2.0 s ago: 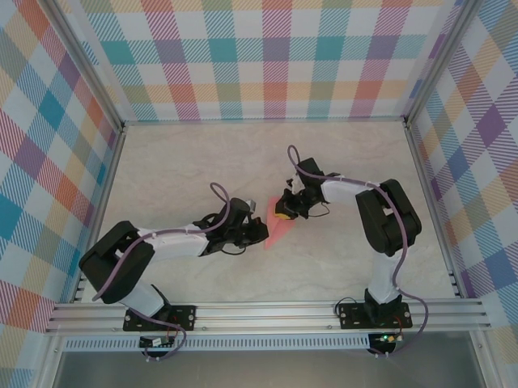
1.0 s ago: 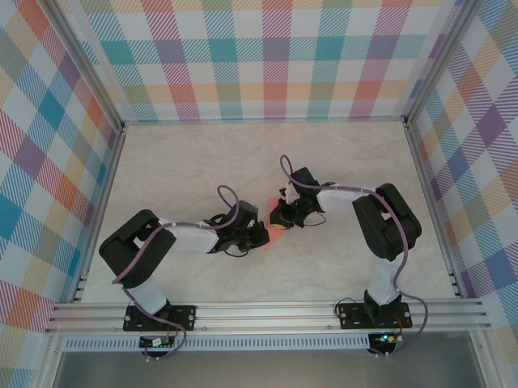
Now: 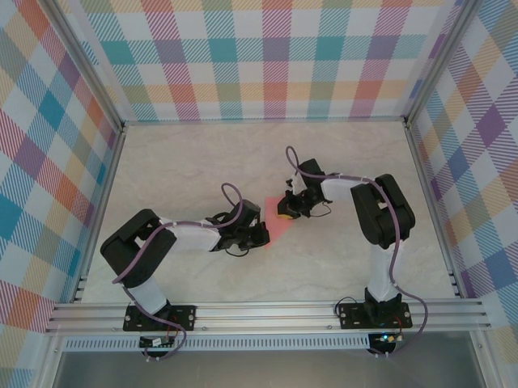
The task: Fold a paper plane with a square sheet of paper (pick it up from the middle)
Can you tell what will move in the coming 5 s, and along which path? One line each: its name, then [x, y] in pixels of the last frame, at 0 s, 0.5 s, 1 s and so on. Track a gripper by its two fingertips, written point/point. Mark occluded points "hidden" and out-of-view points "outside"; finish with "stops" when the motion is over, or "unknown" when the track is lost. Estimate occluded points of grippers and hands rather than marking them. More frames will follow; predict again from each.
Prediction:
pink folded paper: [278, 217] [278, 217] [278, 217] [277, 216] [275, 210] [271, 200] [267, 190] [267, 187] [266, 185] [263, 189] [259, 195]
robot's left gripper: [268, 241]/[268, 240] [269, 241]/[269, 240] [261, 239]/[267, 238] [249, 234]/[259, 231] [244, 235]/[257, 228] [243, 231]/[256, 220] [246, 212]/[256, 202] [252, 206]/[259, 195] [259, 201]/[262, 196] [260, 199]/[261, 197] [259, 200]/[259, 200]
robot's right gripper: [277, 215]/[278, 215] [288, 195]/[289, 195] [290, 196]/[300, 201] [275, 214]/[284, 218] [270, 215]/[276, 217] [268, 210]/[268, 210] [266, 189]/[266, 189] [265, 182]/[265, 182] [265, 182]/[265, 182] [265, 184]/[266, 185] [267, 184]/[273, 190]

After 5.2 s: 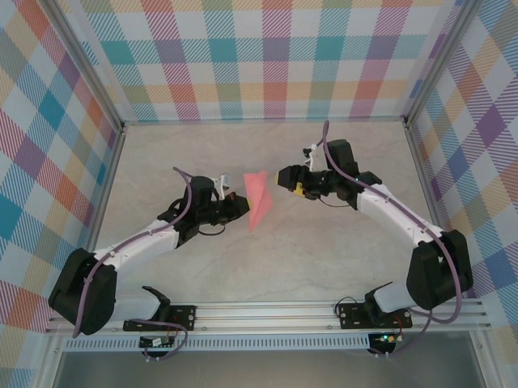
pink folded paper: [257, 197] [235, 202] [237, 212] [244, 215] [243, 216] [242, 217] [240, 219] [241, 222] [244, 227] stops
robot's left gripper: [251, 206]/[251, 205] [228, 211]/[228, 211] [243, 221]/[245, 222] [249, 219]/[263, 222] [207, 221]/[226, 215] [191, 231]/[208, 220] [192, 231]/[210, 220] [196, 230]/[213, 218] [222, 221]/[228, 217] [222, 218]/[229, 213] [223, 216]/[229, 212]
robot's right gripper: [275, 181]/[288, 188] [295, 193]/[314, 200] [306, 195]/[326, 204] [309, 197]/[328, 207] [262, 210]/[281, 213] [228, 227]/[239, 227] [234, 233]/[245, 231] [239, 240]/[248, 237] [249, 244]/[256, 240] [246, 250]/[251, 248] [251, 254]/[257, 253]

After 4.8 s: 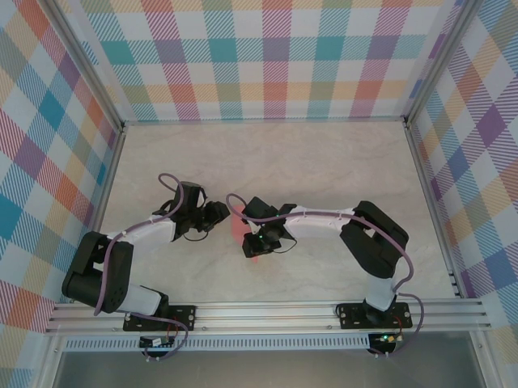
pink folded paper: [245, 229] [249, 225] [250, 223] [251, 222] [249, 222] [249, 221] [250, 220] [250, 220] stops
robot's left gripper: [223, 218]/[229, 213] [224, 216]/[231, 211] [239, 209]/[241, 207] [238, 213]/[240, 212] [231, 209]/[237, 206] [224, 223]/[233, 218] [227, 233]/[236, 226] [234, 233]/[243, 226] [239, 232]/[246, 227] [243, 226]/[243, 225] [243, 223]/[243, 223]
robot's right gripper: [248, 254]/[253, 253] [257, 249]/[262, 247] [261, 246]/[265, 243] [265, 238]/[270, 235] [263, 226]/[271, 222] [259, 228]/[268, 225] [262, 227]/[268, 227] [264, 227]/[269, 227] [264, 227]/[268, 227] [262, 224]/[277, 224] [259, 230]/[272, 219]

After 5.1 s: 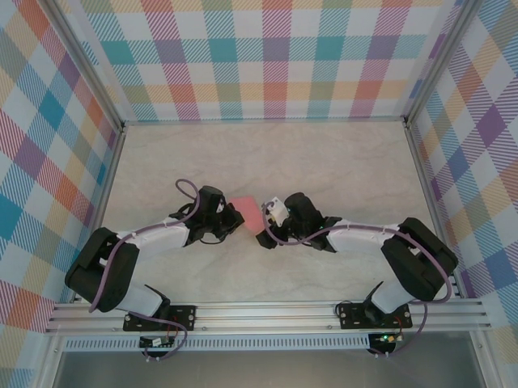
robot's left gripper: [243, 222]/[244, 222] [243, 221]/[244, 221] [243, 223]/[243, 222] [243, 222]/[243, 222] [232, 216]/[240, 208] [222, 214]/[232, 205] [222, 218]/[232, 209] [225, 218]/[235, 210] [233, 218]/[239, 213] [236, 215]/[241, 211] [241, 212]/[244, 210]
robot's right gripper: [257, 235]/[268, 222] [247, 240]/[253, 226] [246, 232]/[251, 224] [247, 228]/[248, 227] [251, 229]/[251, 229] [249, 220]/[249, 220] [254, 221]/[254, 221] [257, 219]/[257, 219] [256, 217]/[256, 217] stops

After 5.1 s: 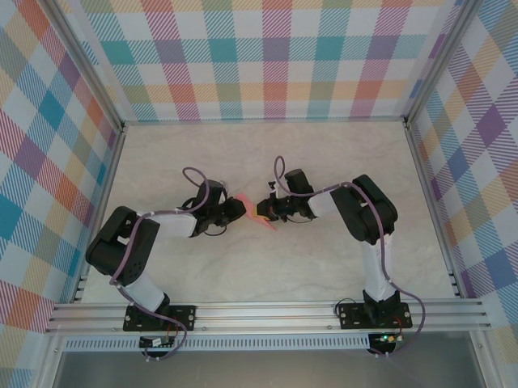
robot's left gripper: [242, 211]/[245, 209] [244, 209]/[247, 207] [244, 209]/[247, 207] [243, 208]/[246, 207] [244, 209]/[246, 208] [244, 207]/[246, 206] [239, 204]/[242, 203] [237, 208]/[239, 208] [235, 206]/[238, 205] [231, 202]/[233, 202] [230, 203]/[232, 203]

